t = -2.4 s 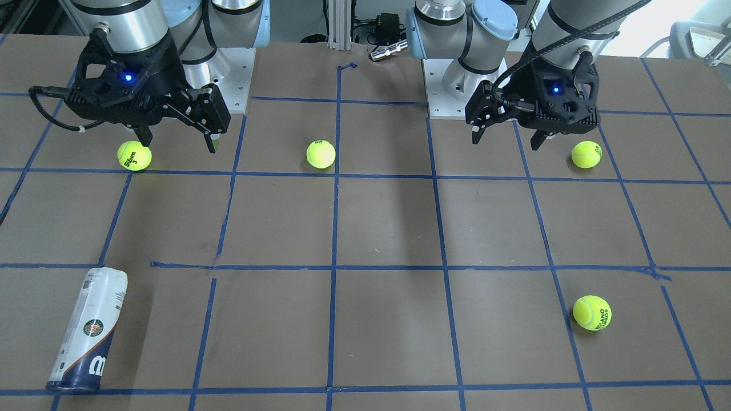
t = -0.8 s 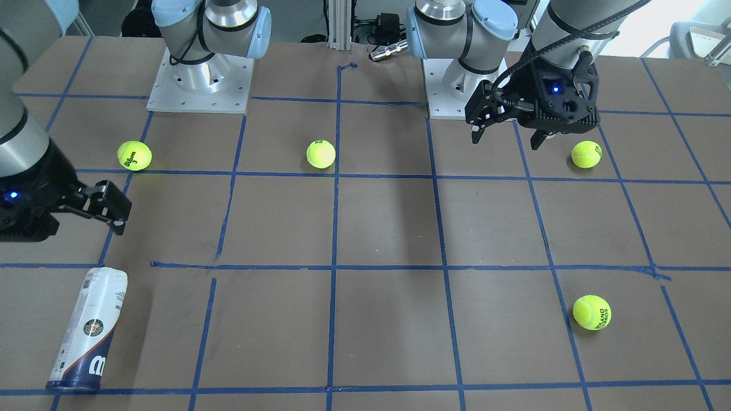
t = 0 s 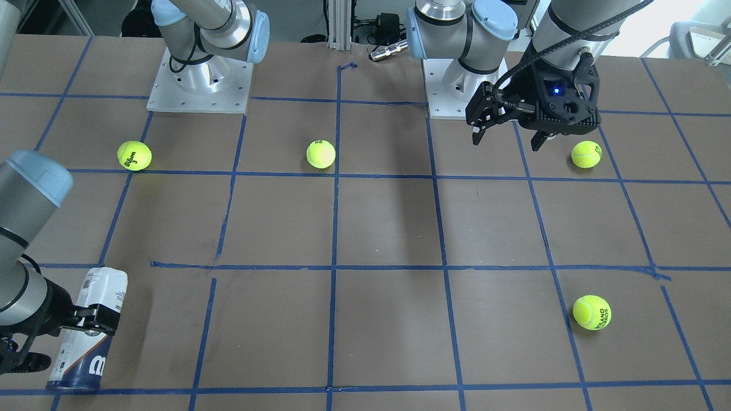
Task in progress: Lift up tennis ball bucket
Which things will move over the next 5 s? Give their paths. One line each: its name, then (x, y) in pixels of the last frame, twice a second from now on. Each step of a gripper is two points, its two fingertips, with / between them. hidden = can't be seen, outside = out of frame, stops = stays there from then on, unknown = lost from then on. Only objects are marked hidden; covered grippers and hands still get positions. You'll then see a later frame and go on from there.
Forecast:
white and blue tennis ball can: (89, 330) (92, 328) (95, 326) (96, 325) (96, 325) (96, 325) (110, 324) (141, 321) (172, 317) (248, 302) (316, 285)
robot's left gripper: (530, 147)/(476, 142) (530, 148)/(476, 142) (530, 148)/(477, 142) (531, 148)/(477, 143) (531, 148)/(477, 143) (531, 148)/(478, 143) (532, 148)/(479, 143) (533, 148)/(479, 143) (534, 148)/(480, 143) (538, 148)/(484, 144) (546, 150)/(492, 147)
robot's right gripper: (113, 330)/(61, 331) (118, 333)/(68, 335) (123, 329)/(75, 332) (126, 327)/(79, 330) (129, 326)/(82, 330) (128, 327)/(83, 331) (124, 328)/(84, 331) (121, 328)/(80, 332) (193, 316)/(150, 328) (283, 287)/(247, 310) (330, 274)/(308, 306)

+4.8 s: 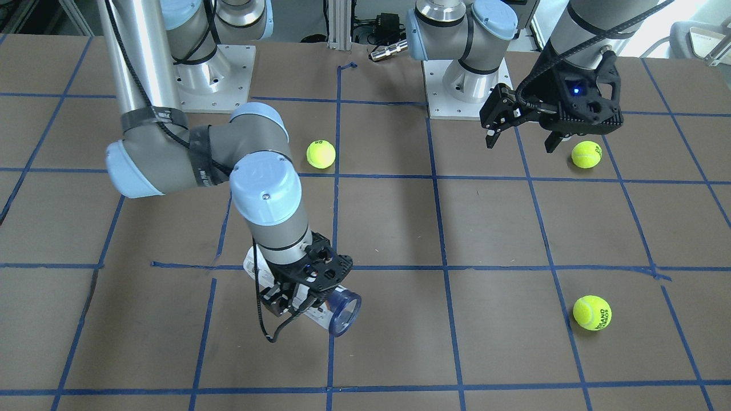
white and blue tennis ball can: (303, 291) (345, 273) (370, 265) (378, 266) (382, 269) stops
robot's left gripper: (543, 149)/(489, 145) (556, 154)/(503, 152) (566, 156)/(514, 154) (576, 157)/(526, 157) (577, 157)/(526, 157) (576, 158)/(525, 158) (572, 167)/(523, 167) (527, 216)/(485, 212) (492, 257)/(457, 251) (464, 275)/(434, 269) (442, 273)/(413, 266)
robot's right gripper: (317, 277)/(290, 306) (356, 262)/(345, 295) (377, 249)/(377, 281) (383, 254)/(386, 285) (385, 251)/(386, 288) (389, 249)/(388, 287) (370, 243)/(357, 285) (314, 223)/(281, 265) (255, 178)/(203, 209) (213, 147)/(151, 164) (201, 136)/(140, 146)

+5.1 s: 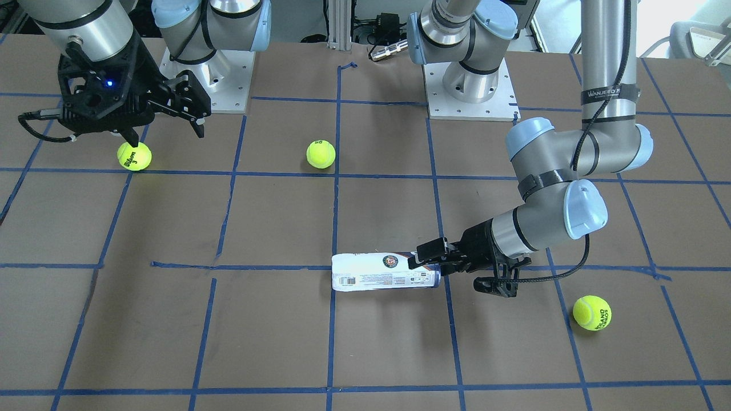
white and blue tennis ball can: (386, 272) (385, 272) (383, 273) (382, 274) (408, 283) (431, 289) (449, 294) (442, 300) (431, 306) stops
robot's left gripper: (438, 271)/(409, 265) (431, 267)/(402, 261) (425, 266)/(403, 262) (423, 269)/(416, 268) (444, 279)/(439, 279) (454, 287)/(453, 287) (457, 288)/(456, 288) (442, 291)/(441, 291) (425, 300)/(423, 300) (434, 299)/(404, 298) (452, 279)/(395, 277)
robot's right gripper: (200, 134)/(140, 142) (196, 133)/(137, 141) (190, 134)/(130, 142) (177, 129)/(117, 134) (177, 122)/(116, 119) (182, 153)/(120, 150) (207, 164)/(142, 163) (217, 189)/(152, 189) (215, 192)/(150, 191) (217, 165)/(155, 165) (214, 143)/(151, 142)

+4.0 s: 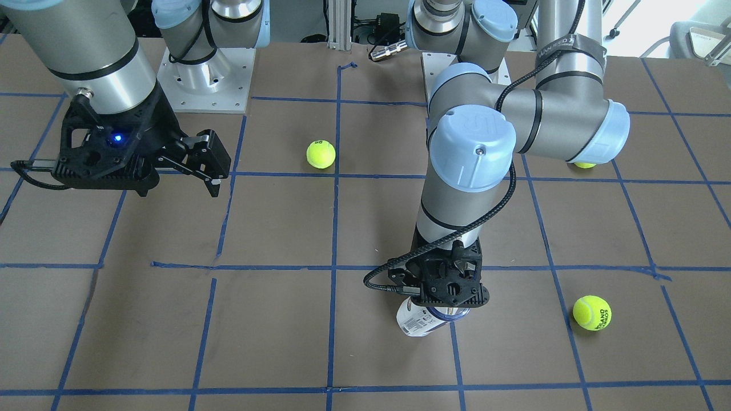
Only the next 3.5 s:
robot's left gripper: (425, 300)/(423, 300) (435, 299)/(404, 298) (452, 278)/(395, 276) (496, 235)/(436, 235) (539, 191)/(480, 190) (532, 166)/(477, 164) (537, 157)/(482, 155) (538, 152)/(483, 150)
robot's right gripper: (215, 191)/(150, 191) (217, 164)/(155, 164) (214, 143)/(151, 142) (212, 135)/(149, 134) stops

